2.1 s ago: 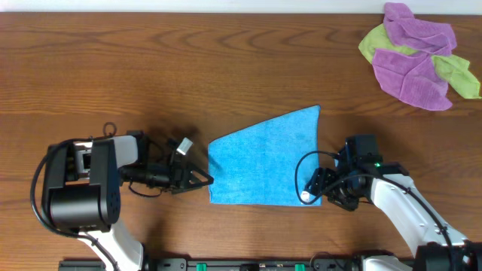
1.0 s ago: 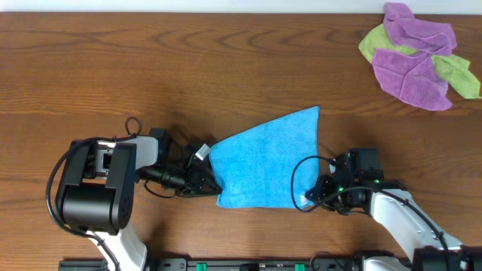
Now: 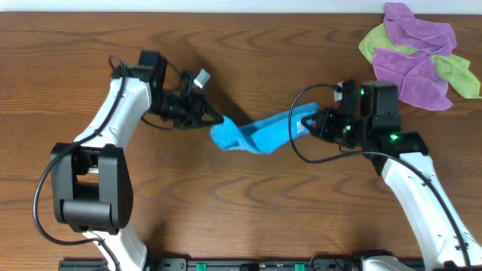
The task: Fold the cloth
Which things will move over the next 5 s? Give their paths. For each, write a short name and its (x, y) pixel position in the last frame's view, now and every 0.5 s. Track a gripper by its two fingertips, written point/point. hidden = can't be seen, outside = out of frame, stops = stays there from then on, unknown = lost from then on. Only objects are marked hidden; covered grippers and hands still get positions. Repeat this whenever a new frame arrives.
blue cloth: (265, 132) (264, 106) (249, 92) (253, 82) (249, 93) (244, 100) (246, 95) (251, 82) (249, 70) (245, 78) (245, 110)
robot's left gripper: (222, 119)/(222, 119) (215, 78)/(216, 78) (201, 67)/(201, 67) (206, 53)/(207, 54) (205, 78)/(205, 78) (205, 72)/(206, 72) (205, 57)/(205, 57) (200, 47)/(201, 47) (194, 18)/(195, 18) (200, 78)/(201, 78) (180, 59)/(209, 61)
robot's right gripper: (303, 119)/(303, 119) (288, 80)/(288, 80) (285, 66)/(285, 66) (280, 52)/(280, 52) (287, 77)/(287, 77) (284, 83)/(284, 83) (287, 72)/(287, 72) (294, 62)/(294, 62) (296, 27)/(296, 27) (289, 91)/(289, 91) (273, 78)/(304, 80)

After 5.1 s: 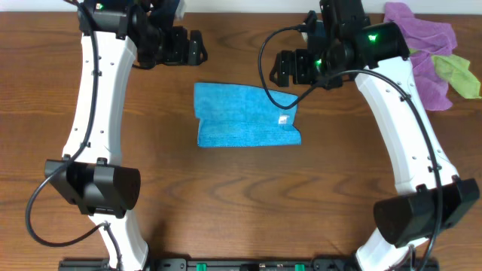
robot's left gripper: (175, 57)/(208, 58) (168, 79)/(202, 78) (167, 106)/(201, 108) (173, 147)/(203, 149) (190, 146)/(215, 145) (193, 144)/(217, 142) (191, 144)/(215, 141) (200, 141)/(213, 138) (206, 140)/(207, 140) (212, 149)/(212, 148) (199, 94)/(200, 94)
robot's right gripper: (272, 76)/(307, 78) (287, 97)/(319, 96) (306, 113)/(342, 109) (304, 162)/(337, 159) (286, 163)/(312, 162) (291, 147)/(315, 150) (286, 144)/(306, 146) (289, 142)/(292, 142) (289, 143)/(289, 143) (294, 144)/(294, 144) (311, 101)/(311, 101)

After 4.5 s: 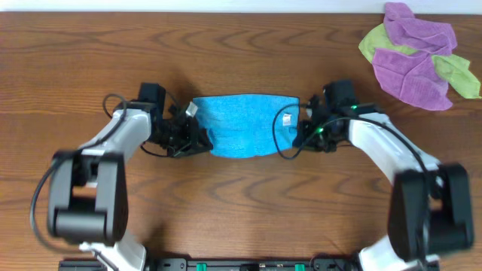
blue cloth: (247, 125) (248, 118) (252, 108) (271, 115) (286, 124) (295, 127) stops
robot's left gripper: (212, 147)/(212, 146) (199, 95)/(199, 95) (196, 86)/(196, 86) (199, 76)/(199, 76) (203, 94)/(203, 94) (199, 93)/(200, 93) (177, 91)/(206, 90) (162, 90)/(194, 90) (133, 107)/(162, 99) stops
robot's right gripper: (295, 141)/(295, 141) (312, 103)/(312, 103) (318, 89)/(318, 89) (324, 89)/(324, 89) (326, 113)/(326, 113) (303, 118)/(333, 119) (270, 119)/(290, 114) (266, 123)/(284, 115) (257, 134)/(273, 123) (254, 146)/(265, 136) (258, 141)/(269, 132)

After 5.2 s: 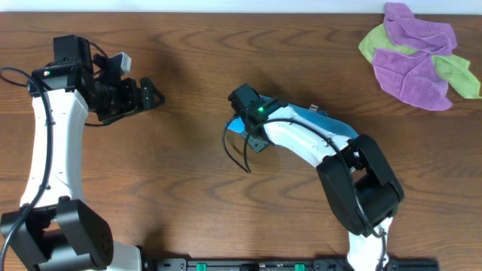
robot's right gripper: (258, 139)/(269, 130) (259, 132)/(269, 123) (256, 125)/(267, 115) (258, 126)/(269, 115) (261, 122)/(269, 113) (264, 121)/(270, 115) (258, 123)/(275, 105) (256, 121)/(270, 106) (258, 121)/(271, 108) (260, 125)/(270, 115) (269, 126)/(269, 126)

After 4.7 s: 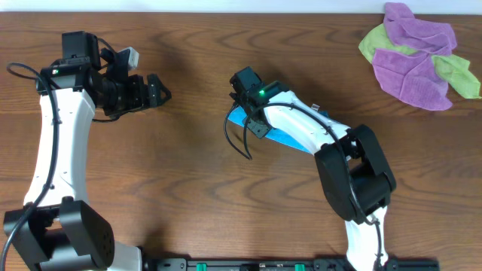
blue cloth: (294, 125) (289, 136) (284, 149) (277, 166) (277, 166) (277, 166) (277, 166) (277, 166) (277, 166) (277, 165) (267, 159)
robot's left gripper: (142, 100)/(171, 94) (142, 98)/(171, 93) (136, 89)/(165, 84) (133, 91)/(162, 84) (153, 107)/(181, 103) (226, 142)/(227, 142) (242, 136)/(243, 136) (244, 142)/(244, 142) (240, 138)/(241, 138) (238, 137)/(238, 137) (228, 127)/(229, 127)
robot's right gripper: (262, 124)/(269, 118) (264, 124)/(264, 124) (227, 154)/(227, 154) (227, 163)/(243, 136) (272, 124)/(297, 109) (314, 132)/(314, 132) (349, 137)/(349, 137) (323, 150)/(323, 150) (312, 147)/(312, 147) (312, 153)/(312, 153) (311, 163)/(311, 163)

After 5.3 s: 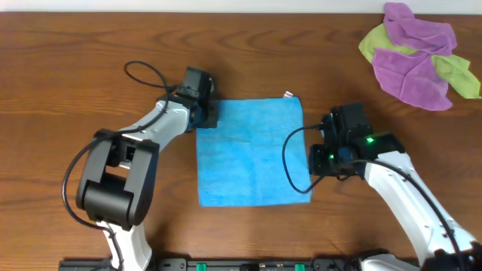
blue cloth: (252, 152) (249, 150) (248, 149) (248, 149) (245, 146) (242, 142) (238, 139) stops
robot's left gripper: (210, 118)/(210, 118) (202, 97)/(202, 97) (204, 106)/(205, 106) (208, 111)/(209, 111) (209, 117)/(210, 117) (210, 109)/(211, 109) (204, 103)/(204, 103) (198, 94)/(198, 94) (167, 128)/(176, 127) (156, 188)/(186, 187) (169, 195)/(197, 190)
robot's right gripper: (312, 165)/(312, 165) (304, 164)/(304, 164) (307, 164)/(307, 164) (308, 165)/(308, 165) (308, 163)/(308, 163) (308, 163)/(308, 163) (307, 162)/(309, 162) (300, 154)/(314, 153) (324, 160)/(347, 160) (318, 188)/(344, 186) (295, 200)/(322, 203)

